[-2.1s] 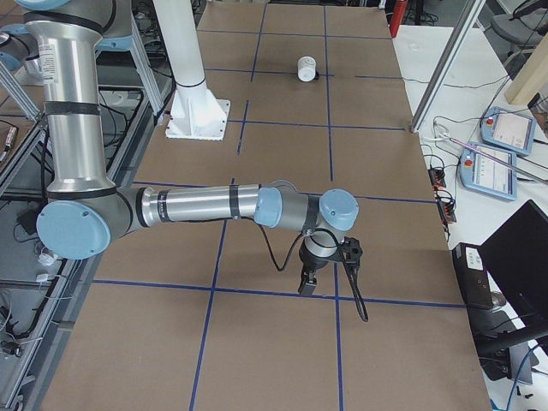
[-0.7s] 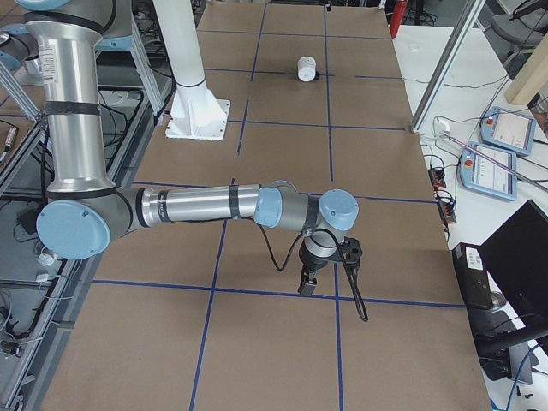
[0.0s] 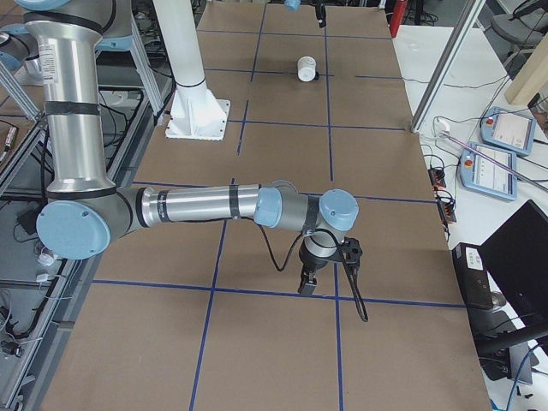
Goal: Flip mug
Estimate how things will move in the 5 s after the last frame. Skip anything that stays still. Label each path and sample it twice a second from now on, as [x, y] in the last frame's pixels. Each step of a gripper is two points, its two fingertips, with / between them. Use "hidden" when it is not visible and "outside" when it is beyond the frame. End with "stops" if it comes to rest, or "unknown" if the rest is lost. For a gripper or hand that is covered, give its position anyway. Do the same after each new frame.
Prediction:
white mug: [307, 69] [307, 69] [307, 69] [307, 69] [307, 69] [307, 70] [307, 70] [310, 69] [316, 67] [323, 65] [321, 75]
right gripper: [322, 27]/[324, 25] [319, 32]/[320, 29] [315, 39]/[316, 36] [312, 47]/[312, 44] [308, 55]/[309, 51] [308, 59]/[309, 56] [309, 62]/[309, 60] [313, 64]/[313, 62] [321, 64]/[320, 62] [328, 63]/[328, 62] [326, 76]/[326, 74]

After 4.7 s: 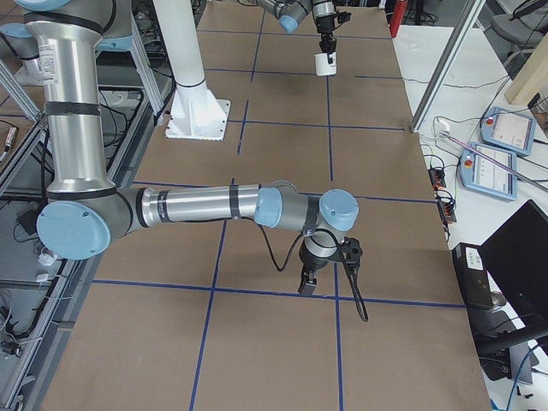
white mug: [325, 64] [319, 80] [314, 96] [308, 109] [306, 112] [303, 115] stops
right gripper: [330, 63]/[330, 62] [324, 82]/[324, 80] [317, 101]/[317, 99] [311, 115]/[311, 112] [309, 115]/[309, 113] [307, 116]/[307, 113] [307, 107]/[307, 104] [317, 71]/[317, 68] [325, 45]/[325, 42] [324, 27]/[324, 24] [319, 18]/[320, 15]

